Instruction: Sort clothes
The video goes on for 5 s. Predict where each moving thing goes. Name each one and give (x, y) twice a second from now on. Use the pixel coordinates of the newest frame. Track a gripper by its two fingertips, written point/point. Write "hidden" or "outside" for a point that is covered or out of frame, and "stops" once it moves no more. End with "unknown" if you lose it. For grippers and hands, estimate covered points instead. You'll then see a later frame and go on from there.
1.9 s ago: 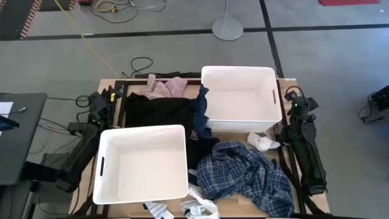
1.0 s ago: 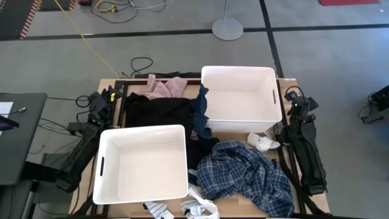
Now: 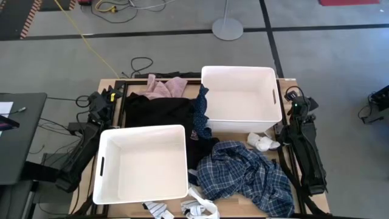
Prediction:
robot's right gripper: (303, 98)/(303, 99) (303, 98)/(303, 99) (303, 98)/(303, 99) (303, 98)/(303, 99) (303, 98)/(303, 99) (303, 98)/(303, 99) (305, 93)/(306, 94) (317, 72)/(317, 73) (303, 76)/(303, 76) (297, 97)/(297, 95) (295, 84)/(295, 82)

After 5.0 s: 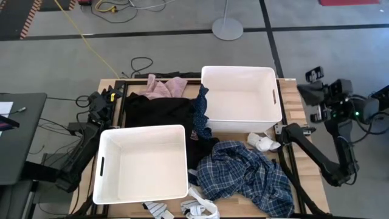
robot's left gripper: (105, 88)/(110, 86) (105, 88)/(110, 86) (105, 88)/(110, 86) (105, 88)/(110, 86) (105, 88)/(110, 86) (105, 88)/(110, 86) (105, 88)/(110, 86) (119, 87)/(124, 86) (139, 94)/(141, 97) (145, 105)/(145, 110) (147, 109)/(146, 115)
robot's right gripper: (295, 84)/(295, 82) (277, 41)/(277, 40) (235, 51)/(235, 50) (228, 99)/(228, 99) (253, 132)/(253, 130) (264, 154)/(267, 147) (270, 159)/(273, 152) (272, 160)/(276, 153) (276, 153)/(281, 147) (269, 149)/(275, 144) (260, 146)/(267, 143)

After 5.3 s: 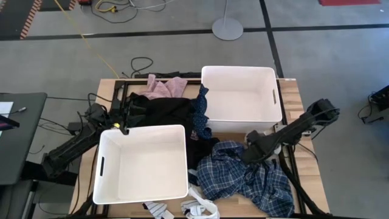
white sock: (262, 142) (259, 141) (249, 136) (232, 130) (220, 123) (214, 118) (209, 116) (204, 113) (183, 129) (164, 149) (164, 161)
robot's left gripper: (147, 110)/(146, 116) (144, 107)/(143, 113) (139, 111)/(137, 119) (136, 98)/(136, 109) (168, 95)/(167, 107) (208, 104)/(204, 119) (223, 109)/(219, 121) (211, 113)/(211, 113) (185, 129)/(185, 129) (163, 153)/(163, 153) (161, 154)/(159, 159)
robot's right gripper: (258, 147)/(260, 146) (255, 140)/(255, 140) (245, 133)/(245, 133) (232, 125)/(232, 125) (222, 111)/(222, 111) (216, 103)/(216, 103) (215, 105)/(215, 105) (216, 113)/(217, 112) (218, 122)/(221, 108) (223, 124)/(226, 112) (224, 137)/(225, 124)

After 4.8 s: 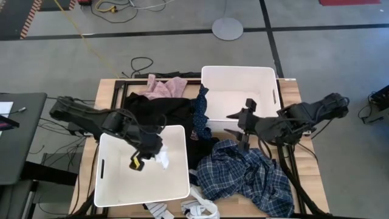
white sock: (160, 156) (172, 170) stops
blue plaid shirt: (246, 176) (246, 176) (246, 176) (246, 176) (246, 176) (243, 176) (240, 175) (237, 174) (237, 174) (234, 172) (229, 166)
robot's left gripper: (160, 156)/(159, 158) (162, 151)/(158, 160) (166, 148)/(162, 158) (162, 149)/(159, 160) (162, 150)/(159, 161) (165, 153)/(162, 164) (186, 155)/(182, 169) (204, 156)/(196, 173) (207, 160)/(203, 167) (207, 161)/(207, 162) (208, 146)/(208, 147)
robot's right gripper: (224, 130)/(226, 118) (222, 149)/(223, 136) (226, 162)/(226, 151) (230, 178)/(231, 166) (227, 180)/(226, 172) (218, 171)/(218, 171) (208, 159)/(208, 159) (200, 154)/(200, 154) (199, 151)/(199, 151) (213, 158)/(215, 151) (232, 172)/(235, 158)

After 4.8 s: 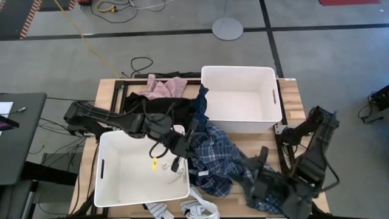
blue plaid shirt: (231, 168) (225, 161) (219, 154) (215, 147) (212, 144) (210, 138) (217, 125) (225, 115) (224, 116) (224, 123) (225, 131)
robot's left gripper: (209, 154)/(209, 155) (203, 135)/(203, 136) (202, 131)/(201, 132) (201, 134)/(201, 135) (193, 142)/(193, 143) (187, 141)/(187, 142) (202, 126)/(202, 127) (210, 93)/(210, 94) (209, 75)/(209, 76) (220, 72)/(220, 73) (220, 67)/(221, 77)
robot's right gripper: (227, 174)/(230, 160) (235, 167)/(239, 155) (225, 161)/(232, 152) (209, 144)/(216, 136) (210, 131)/(210, 131) (230, 113)/(230, 113) (248, 80)/(248, 80) (255, 65)/(258, 64) (242, 86)/(251, 79) (236, 120)/(242, 110) (235, 145)/(239, 135)

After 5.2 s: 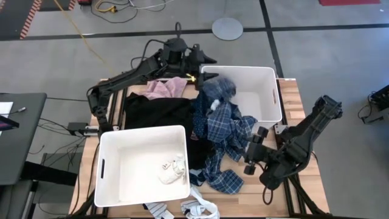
blue plaid shirt: (225, 134) (225, 136) (226, 137) (226, 137) (226, 137) (226, 137) (226, 135) (225, 132) (223, 127) stops
robot's left gripper: (217, 62)/(219, 74) (209, 101)/(204, 113) (203, 156)/(194, 165) (201, 157)/(192, 166) (197, 140)/(188, 151) (191, 139)/(183, 151) (189, 143)/(181, 154) (193, 149)/(183, 161) (199, 145)/(187, 160) (212, 146)/(200, 161) (215, 148)/(214, 149)
robot's right gripper: (235, 149)/(238, 138) (237, 157)/(239, 147) (241, 168)/(242, 157) (240, 179)/(241, 168) (220, 195)/(220, 184) (211, 181)/(212, 172) (210, 173)/(210, 173) (207, 156)/(207, 156) (207, 141)/(207, 141) (208, 137)/(208, 137) (211, 139)/(211, 139)

